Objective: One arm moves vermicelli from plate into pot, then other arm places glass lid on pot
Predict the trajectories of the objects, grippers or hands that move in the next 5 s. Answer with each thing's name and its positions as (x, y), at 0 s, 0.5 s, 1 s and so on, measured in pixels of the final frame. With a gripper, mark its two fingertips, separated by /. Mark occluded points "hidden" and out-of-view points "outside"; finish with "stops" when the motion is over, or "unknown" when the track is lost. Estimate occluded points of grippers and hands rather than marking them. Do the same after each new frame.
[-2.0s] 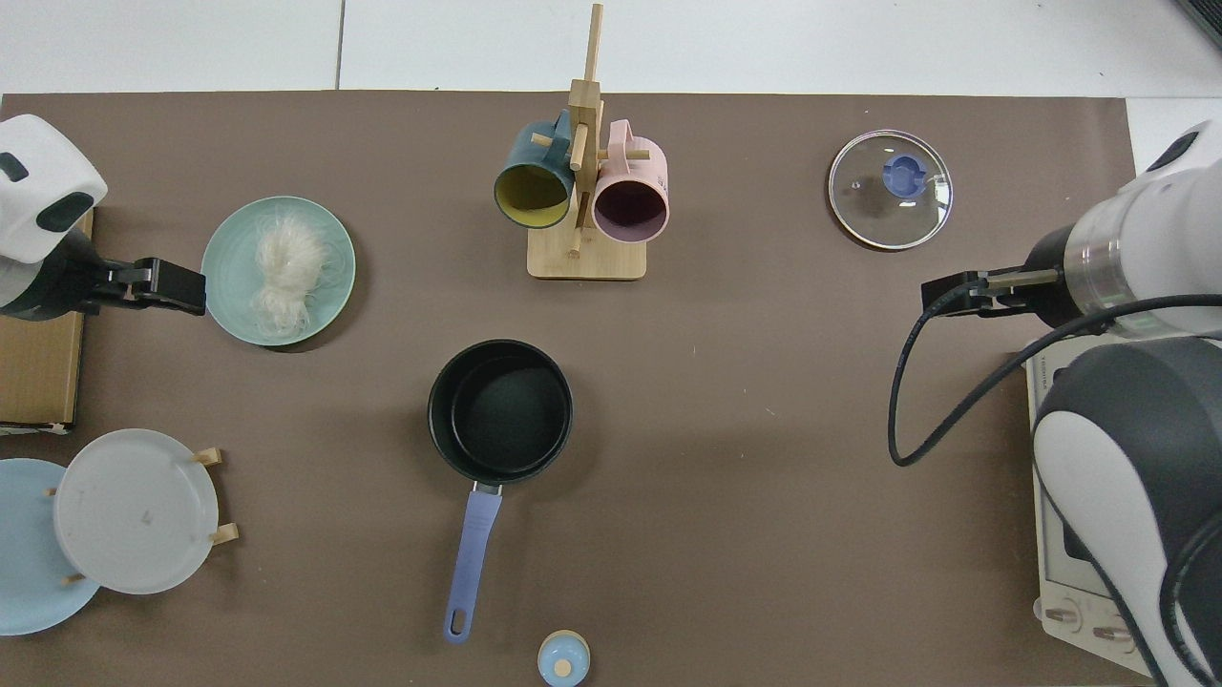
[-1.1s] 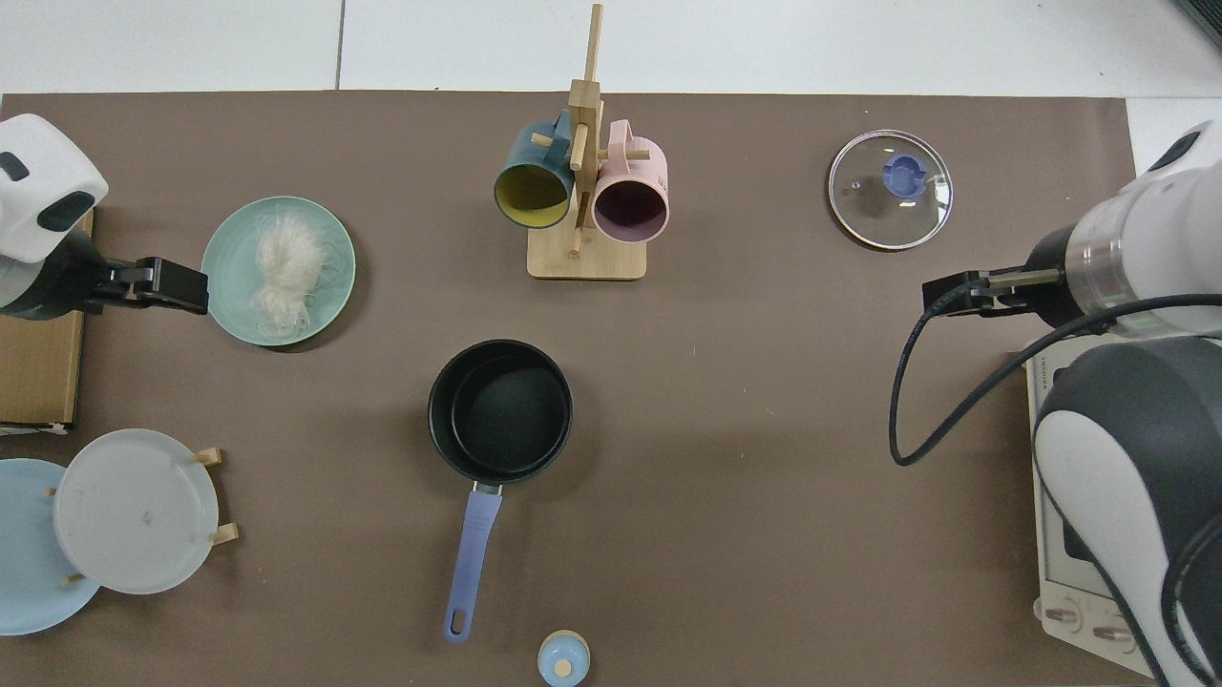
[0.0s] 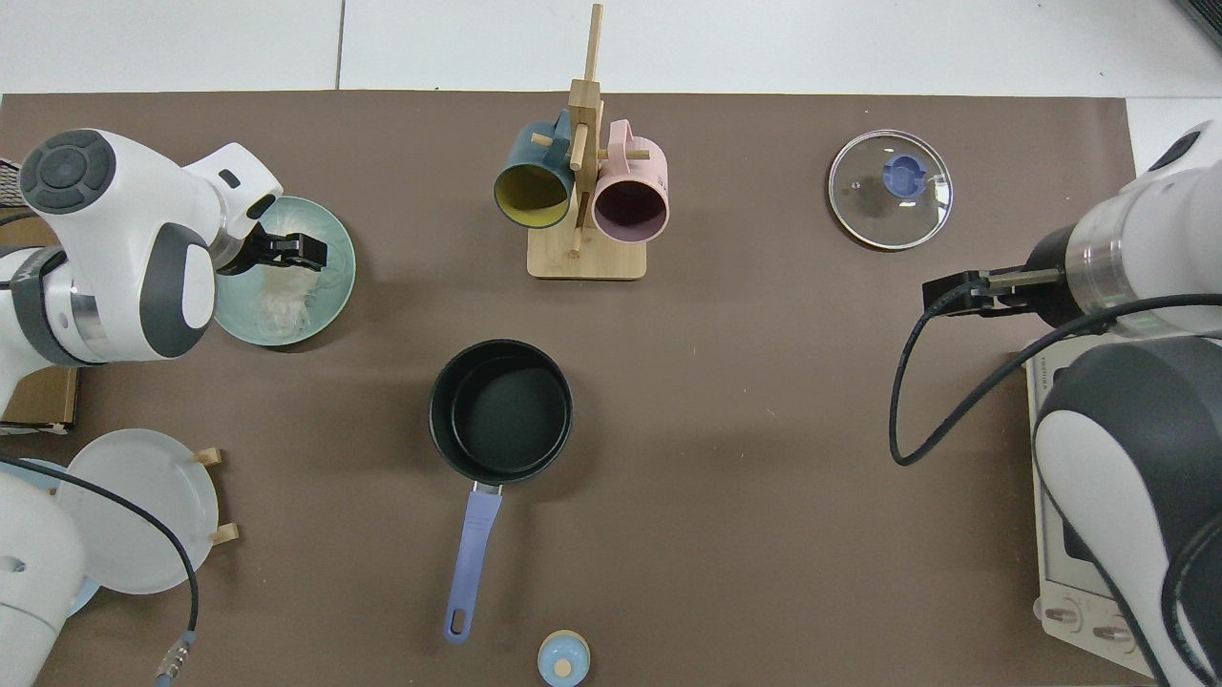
white vermicelli bundle: (286, 271) (286, 271) (286, 271) (286, 271) (332, 314) (434, 361) (502, 411) (522, 428) (514, 418) stops
robot's left gripper: (319, 269)/(249, 268) (326, 283)/(260, 283) (312, 282)/(279, 281) (301, 276)/(266, 272) (346, 315)/(308, 310) (480, 356)/(443, 355) (520, 407)/(486, 408) (536, 423)/(504, 424) (538, 411)/(468, 412) (394, 337)/(311, 333) (232, 322)/(133, 320)
robot's right gripper: (1041, 301)/(939, 307) (1041, 301)/(939, 307) (1041, 301)/(939, 307) (1045, 301)/(943, 306) (1058, 292)/(954, 296) (1063, 250)/(965, 249) (951, 182)/(877, 182) (955, 162)/(887, 162) (939, 172)/(874, 172) (924, 171)/(882, 173) (928, 169)/(881, 173)

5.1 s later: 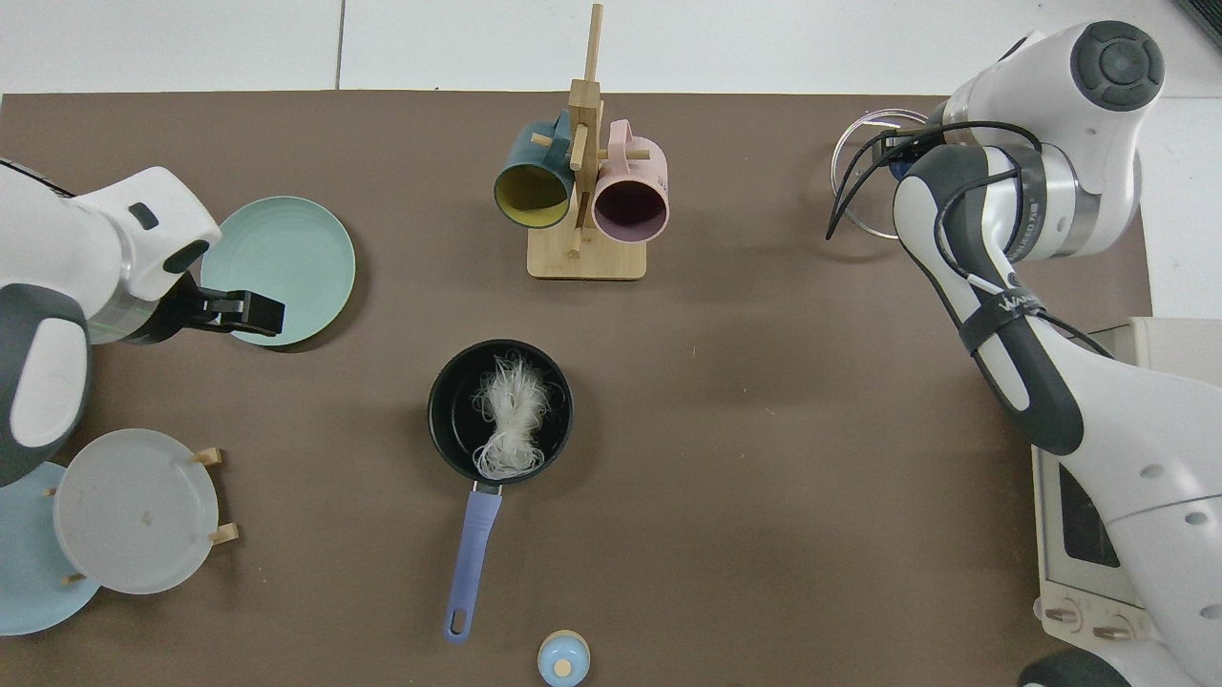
glass lid with blue knob: (895, 174) (869, 250) (731, 359) (537, 427) (508, 403) (504, 402) (507, 404) (505, 401) (508, 391) hidden hidden
robot's right gripper: (923, 182)/(876, 187) (838, 329)/(783, 328) (661, 418)/(605, 413) (545, 415)/(493, 408) (528, 392)/(478, 387) (530, 397)/(483, 393) (523, 399)/(476, 396) (524, 397)/(477, 393) (528, 386)/(481, 379) (525, 395)/(478, 386) (527, 402)/(481, 395)

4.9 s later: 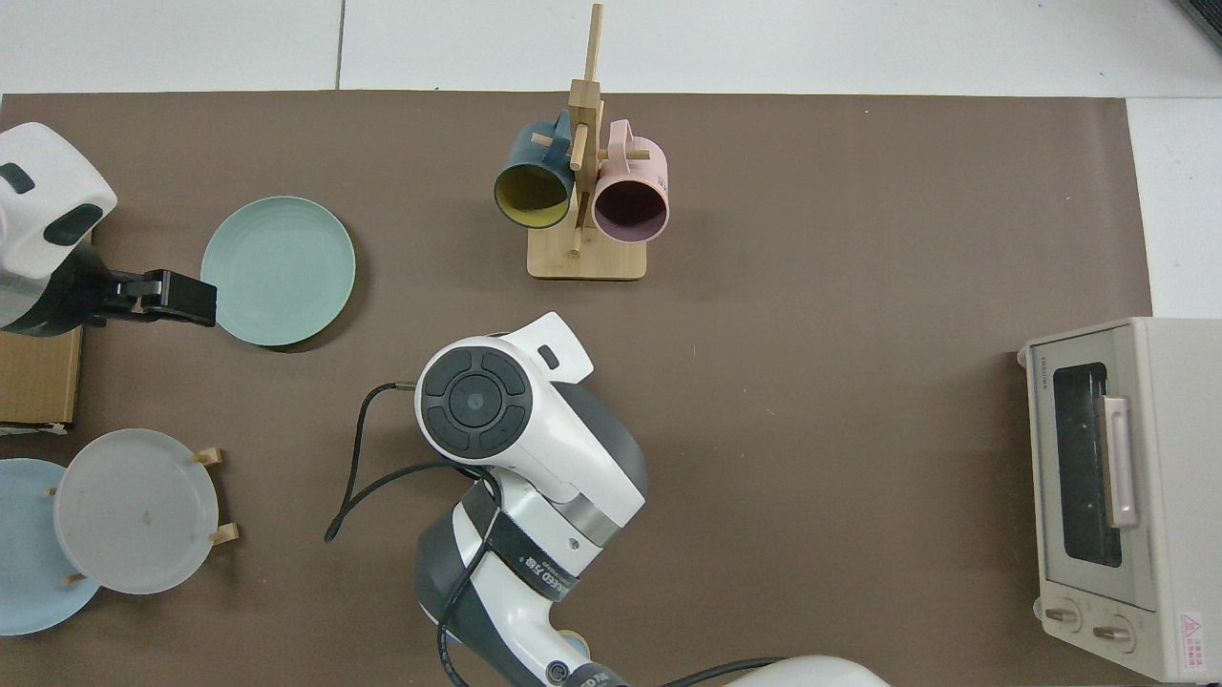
robot's right gripper: (527, 402)/(481, 394) (524, 401)/(477, 394) (523, 404)/(477, 396) (522, 404)/(477, 396) (534, 407)/(460, 394) (530, 383)/(457, 368) (546, 354)/(476, 336) (554, 356)/(485, 337) (555, 361)/(486, 343) (551, 361)/(480, 343) (606, 356)/(526, 336)

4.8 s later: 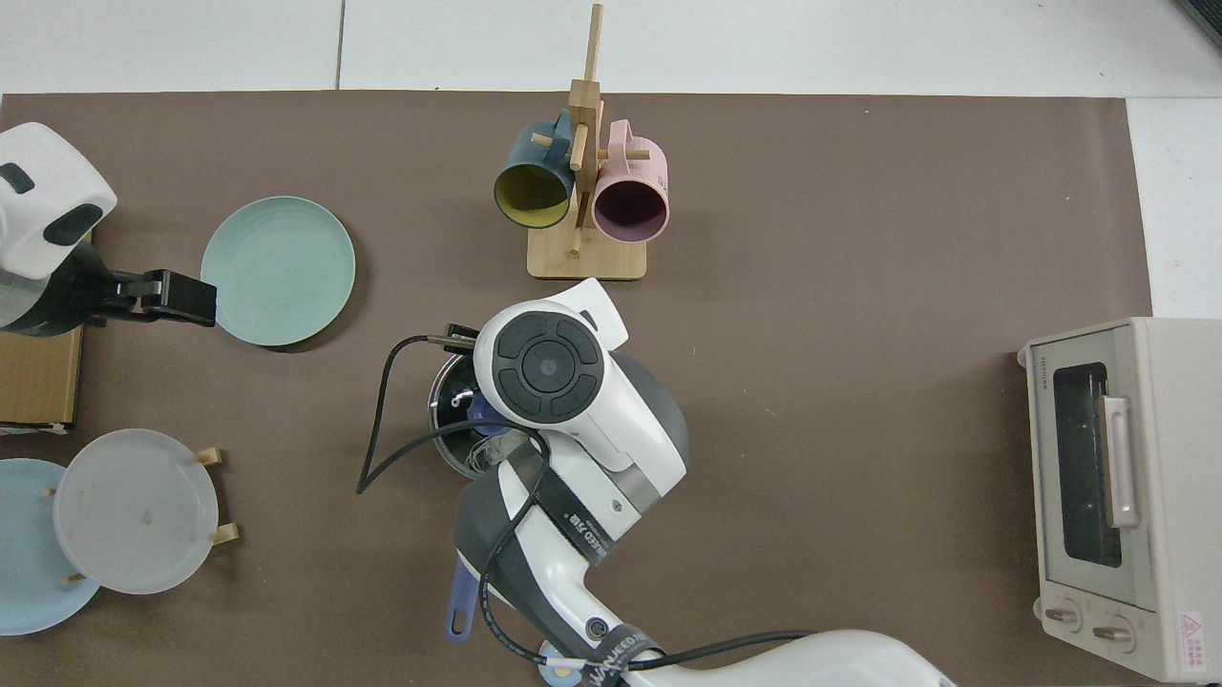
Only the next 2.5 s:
robot's right gripper: (563, 363)/(487, 344) (735, 333)/(649, 312) (939, 317)/(839, 313) (1005, 309)/(907, 324) (1023, 311)/(925, 323) (1025, 313)/(928, 323)

